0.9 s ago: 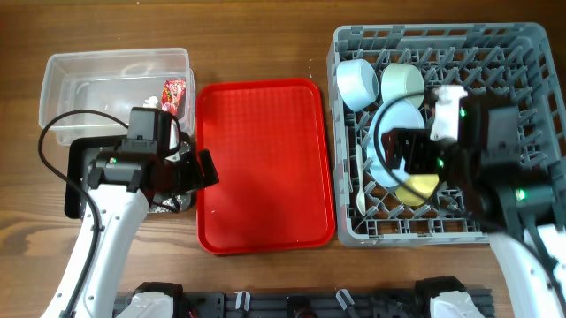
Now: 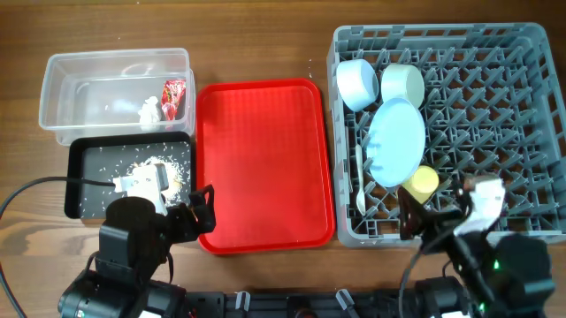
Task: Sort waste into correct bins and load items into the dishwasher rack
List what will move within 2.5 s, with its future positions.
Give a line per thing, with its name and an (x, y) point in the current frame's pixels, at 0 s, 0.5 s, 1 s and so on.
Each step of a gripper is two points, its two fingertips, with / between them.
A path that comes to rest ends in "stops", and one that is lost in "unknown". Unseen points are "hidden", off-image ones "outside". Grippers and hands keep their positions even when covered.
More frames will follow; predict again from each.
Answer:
robot's left gripper: (165, 195)/(211, 188) (165, 195)/(211, 188) (165, 195)/(211, 188) (146, 186)/(188, 175) (152, 170)/(195, 167) (152, 170)/(195, 167)
robot's right gripper: (400, 187)/(450, 179) (392, 165)/(438, 158) stops

